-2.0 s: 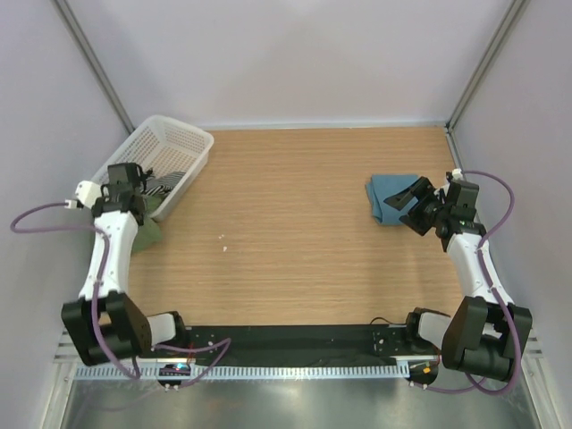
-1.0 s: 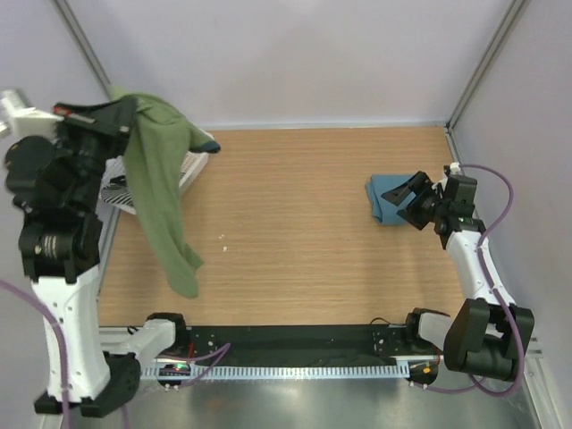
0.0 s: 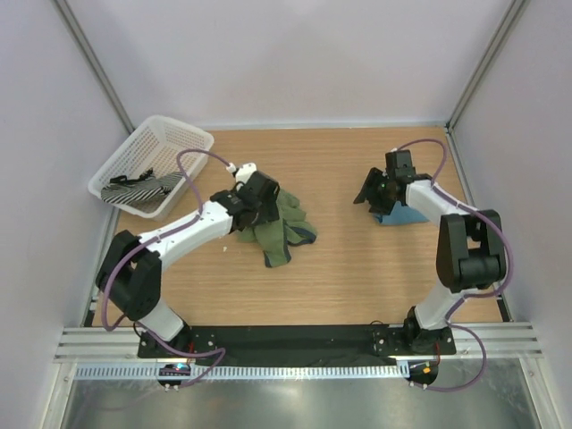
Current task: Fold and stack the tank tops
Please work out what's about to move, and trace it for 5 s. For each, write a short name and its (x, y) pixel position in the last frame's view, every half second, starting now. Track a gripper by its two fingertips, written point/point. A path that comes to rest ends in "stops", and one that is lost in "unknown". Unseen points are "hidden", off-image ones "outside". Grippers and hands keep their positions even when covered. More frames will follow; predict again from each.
green printed tank top: (273, 220) (273, 220) (273, 220) (272, 221) (273, 226) (310, 221) (314, 227) (316, 230) (316, 230) (285, 225) (284, 214)
folded blue tank top: (398, 198) (415, 198) (430, 195) stops
robot's left gripper: (248, 219)/(272, 213) (245, 233)/(270, 232) (218, 227)/(245, 218) (208, 229)/(233, 216) (205, 228)/(228, 215) (217, 235)/(241, 225) (227, 237)/(251, 229) (236, 227)/(256, 222) (241, 228)/(242, 228) (215, 205)/(216, 205) (209, 211)/(235, 201)
robot's right gripper: (356, 202)/(370, 210) (389, 200)/(402, 209) (323, 207)/(340, 208) (276, 263)/(290, 258) (271, 258)/(271, 258) (351, 182)/(376, 184) (354, 234)/(374, 236) (347, 230)/(369, 230) (359, 232)/(359, 232) (353, 202)/(353, 202) (361, 199)/(376, 204)

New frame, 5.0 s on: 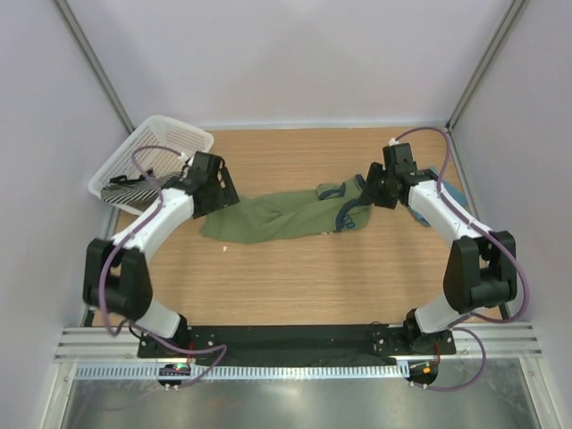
green printed tank top: (284, 213) (284, 213) (284, 213) (285, 213) (286, 212) (286, 211) (286, 200) (282, 191) (287, 221) (297, 238) (299, 227)
robot's left gripper: (208, 212)/(234, 201) (201, 230)/(227, 214) (205, 233)/(229, 218) (207, 239)/(224, 229) (205, 237)/(215, 231) (207, 232)/(207, 232) (199, 185)/(199, 185) (157, 130)/(157, 130) (113, 145)/(113, 145) (202, 159)/(202, 159) (204, 145)/(221, 130)
robot's right gripper: (361, 199)/(374, 203) (335, 219)/(346, 221) (334, 227)/(339, 227) (348, 221)/(348, 221) (349, 221)/(349, 221) (350, 221)/(350, 221) (348, 174)/(348, 174) (363, 127)/(363, 127) (409, 149)/(409, 149) (355, 153)/(355, 153) (349, 137)/(362, 142)

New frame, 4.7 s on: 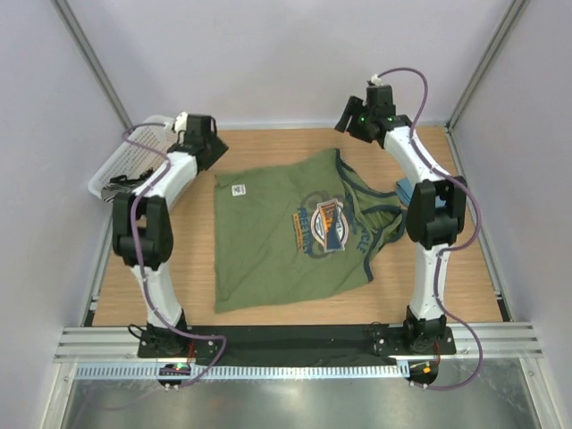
green printed tank top: (297, 231) (300, 223) (300, 223) (289, 224) (285, 224) (285, 224) (286, 224) stops
robot's left gripper: (213, 159)/(223, 149) (215, 159)/(233, 146) (231, 238)/(247, 228) (210, 240)/(221, 229) (198, 237)/(210, 225) (220, 233)/(239, 224) (221, 252)/(240, 244) (215, 258)/(233, 250) (212, 254)/(229, 246) (213, 247)/(230, 238) (213, 246)/(231, 238)
robot's right gripper: (337, 128)/(353, 134) (367, 161)/(380, 166) (417, 204)/(422, 209) (419, 210)/(423, 215) (419, 199)/(426, 208) (388, 195)/(399, 203) (394, 188)/(394, 188) (408, 167)/(408, 167) (405, 186)/(413, 192) (396, 213)/(407, 219) (398, 223)/(398, 223)

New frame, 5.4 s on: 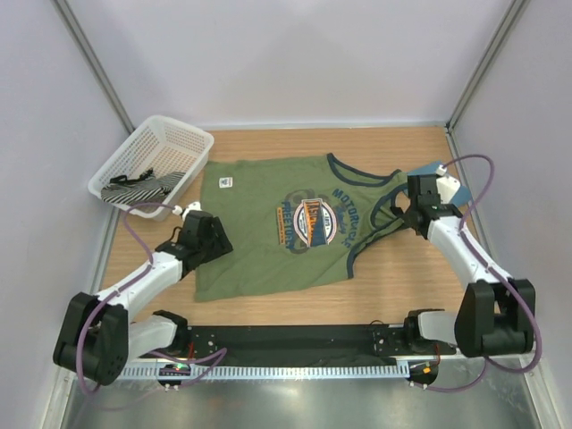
green printed tank top: (291, 224) (302, 228) (302, 228) (302, 228) (302, 228) (304, 229) (310, 231) stops
white plastic basket: (152, 166) (152, 166) (152, 166) (152, 166) (152, 166) (152, 166) (152, 166) (152, 166) (149, 165) (138, 163) (136, 163)
robot's left gripper: (212, 253)/(230, 245) (210, 252)/(228, 244) (207, 252)/(226, 243) (203, 255)/(226, 241) (194, 257)/(214, 239) (193, 258)/(214, 240) (186, 260)/(208, 239) (205, 224)/(225, 209) (223, 176)/(241, 168) (194, 165)/(210, 154) (210, 165)/(226, 158)
robot's right gripper: (417, 222)/(417, 222) (423, 243)/(431, 254) (416, 220)/(430, 235) (419, 239)/(419, 239) (427, 241)/(437, 257) (428, 254)/(428, 254) (434, 231)/(446, 249) (385, 189)/(392, 194) (366, 176)/(373, 180) (362, 166)/(369, 170) (350, 155)/(359, 159)

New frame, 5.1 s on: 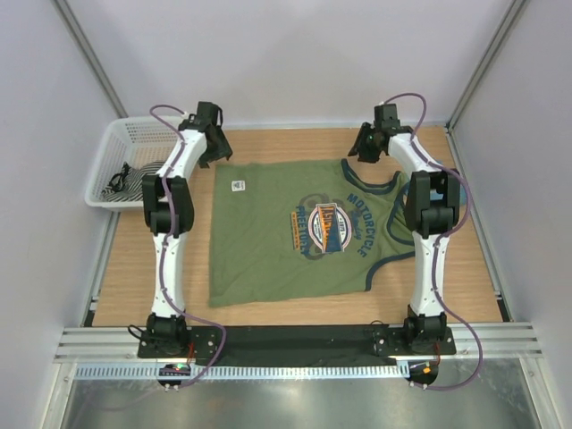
green printed tank top: (310, 231) (310, 231) (310, 231) (310, 231) (310, 230) (308, 225) (309, 230) (310, 238) (311, 242) stops
robot's left gripper: (210, 166)/(227, 159) (214, 172)/(228, 166) (218, 171)/(231, 165) (221, 171)/(228, 167) (222, 169)/(222, 169) (219, 157)/(220, 157) (218, 173)/(218, 173) (213, 192)/(213, 192) (211, 202)/(211, 202) (206, 228)/(214, 225) (198, 229)/(217, 221)
robot's right gripper: (348, 155)/(357, 159) (344, 160)/(351, 163) (340, 159)/(347, 162) (340, 160)/(340, 160) (340, 159)/(340, 160) (343, 149)/(343, 149) (350, 163)/(351, 164) (352, 186)/(352, 186) (357, 202)/(357, 203) (357, 223)/(361, 225) (357, 219)/(368, 224)

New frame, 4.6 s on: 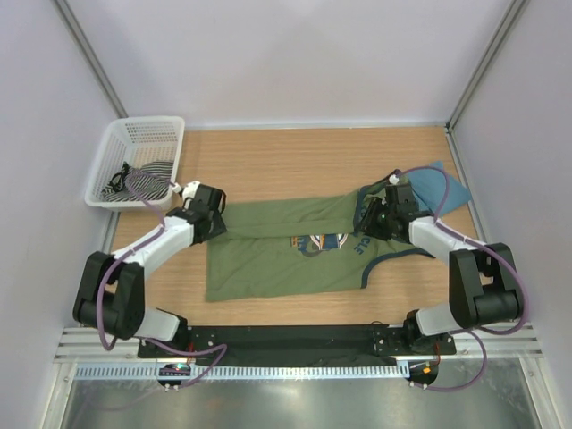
robot's left gripper: (198, 237)/(216, 229) (204, 224)/(222, 217) (221, 227)/(224, 226) (218, 234)/(218, 234) (208, 235)/(219, 231) (210, 231)/(223, 227) (219, 234)/(219, 234) (217, 244)/(218, 244) (218, 248)/(218, 248) (216, 247)/(218, 247) (204, 230)/(223, 223)
robot's right gripper: (357, 228)/(366, 232) (354, 214)/(363, 217) (348, 219)/(351, 219) (354, 220)/(354, 220) (354, 225)/(360, 227) (354, 222)/(363, 224) (350, 218)/(360, 220) (340, 215)/(351, 216) (346, 231)/(346, 231) (346, 235)/(360, 236) (341, 212)/(360, 214)

